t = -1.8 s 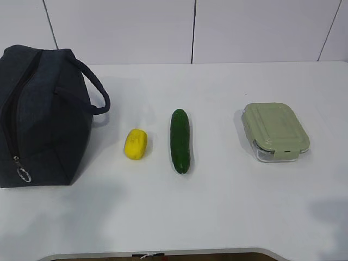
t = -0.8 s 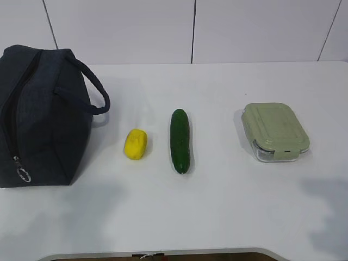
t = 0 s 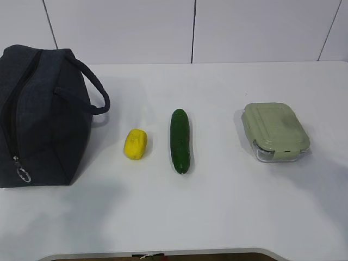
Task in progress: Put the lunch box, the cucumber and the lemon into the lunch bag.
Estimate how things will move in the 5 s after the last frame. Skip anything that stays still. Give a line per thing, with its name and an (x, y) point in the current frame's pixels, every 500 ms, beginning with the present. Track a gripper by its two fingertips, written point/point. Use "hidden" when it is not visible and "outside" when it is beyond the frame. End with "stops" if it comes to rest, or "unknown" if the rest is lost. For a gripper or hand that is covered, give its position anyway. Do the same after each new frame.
robot's right gripper: outside outside (323, 79)/(341, 80) (323, 72)/(336, 75) (313, 69)/(324, 69) (315, 89)/(327, 92) (325, 93)/(337, 97) (310, 95)/(331, 105) (297, 116)/(315, 125) (288, 123)/(304, 133) (279, 117)/(293, 127)

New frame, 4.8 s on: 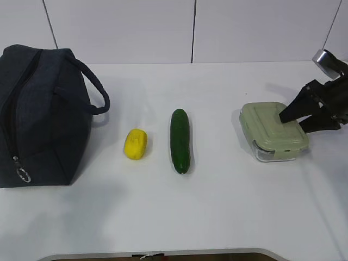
green-lidded glass lunch box: (274, 131) (268, 130) (268, 130) (266, 130) (265, 129) stops
robot's right gripper: (282, 121)/(297, 130) (274, 120)/(288, 130) (272, 120)/(284, 130) (272, 120)/(283, 129) stops

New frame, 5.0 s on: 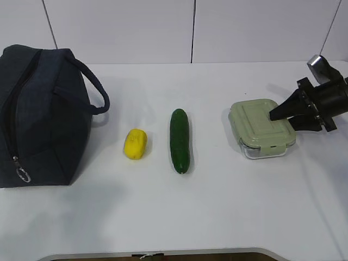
green-lidded glass lunch box: (262, 128) (265, 127) (267, 126) (266, 123) (252, 125) (247, 109) (227, 97) (204, 82) (181, 66) (150, 61) (146, 61)
robot's right gripper: (273, 120)/(281, 129) (276, 117)/(285, 126) (277, 116)/(287, 125) (278, 113)/(287, 123) (262, 114)/(272, 122) (256, 98)/(266, 107) (236, 86)/(247, 96) (213, 70)/(223, 83) (192, 53)/(200, 68) (163, 47)/(173, 63) (159, 47)/(170, 63)

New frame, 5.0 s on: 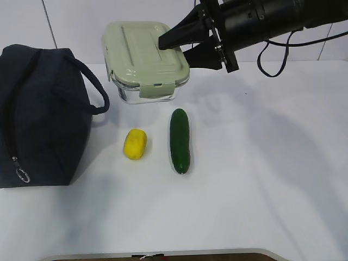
navy lunch bag: (43, 117) (44, 117) (47, 110) (51, 95) (51, 82) (60, 88) (71, 97) (70, 105) (70, 113) (70, 121) (69, 119)
green-lidded glass lunch box: (146, 61) (143, 55) (131, 54) (115, 52) (114, 50) (103, 59) (90, 70) (89, 82) (87, 95) (85, 107) (86, 117)
robot's left gripper: outside outside/(12, 89) (17, 93)/(19, 92) (32, 68)/(33, 67) (39, 45)/(40, 44) (58, 37)/(58, 37) (64, 51)/(65, 50) (68, 67)/(69, 66) (78, 83)/(79, 82) (81, 88)/(82, 87) (82, 86)/(83, 86)
robot's right gripper: (159, 47)/(170, 63) (157, 41)/(167, 58) (148, 43)/(159, 60) (129, 34)/(140, 54) (130, 34)/(141, 53) (120, 47)/(131, 65) (100, 57)/(113, 73) (85, 73)/(97, 88) (89, 95)/(101, 107) (94, 96)/(106, 108) (96, 113)/(108, 124)

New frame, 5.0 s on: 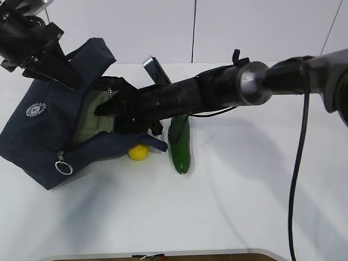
green-lidded glass lunch box: (86, 117) (82, 123) (79, 128) stops
robot's right gripper: (96, 113)/(108, 124) (91, 113)/(104, 126) (85, 114)/(99, 127) (94, 112)/(110, 120) (129, 110)/(147, 112) (168, 109)/(190, 108) (175, 111)/(198, 109) (170, 124)/(192, 122) (168, 132)/(191, 130) (170, 139)/(193, 137) (175, 141)/(191, 139)

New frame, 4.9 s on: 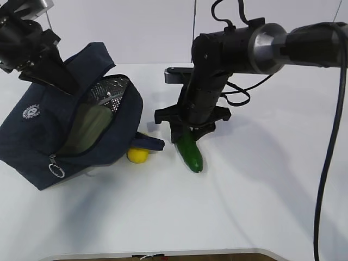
navy lunch bag: (67, 120) (67, 120) (67, 120) (69, 118) (71, 117) (72, 117) (69, 116) (60, 113) (49, 113) (47, 115) (46, 115)
green-lidded glass lunch box: (79, 129) (79, 129) (79, 129) (81, 128) (82, 127) (82, 127) (79, 127) (68, 124) hidden hidden hidden
green cucumber: (185, 142) (174, 124) (164, 105) (133, 107) (112, 105) (103, 106) hidden hidden hidden hidden hidden
robot's left gripper: (78, 91)/(79, 91) (78, 91)/(79, 91) (77, 92)/(77, 92) (79, 89)/(80, 89) (84, 87)/(84, 86) (84, 86)/(85, 86) (77, 89)/(78, 89) (40, 83)/(41, 83) (10, 90)/(11, 90) (9, 104)/(10, 104) (9, 104)/(10, 103)
robot's right gripper: (174, 141)/(192, 139) (178, 140)/(194, 138) (160, 100)/(176, 100) (117, 97)/(134, 102) (96, 96)/(111, 104) (92, 87)/(114, 100) (82, 91)/(105, 104) (95, 67)/(120, 73) (116, 70)/(140, 71) (131, 92)/(155, 90) (134, 107)/(161, 104)

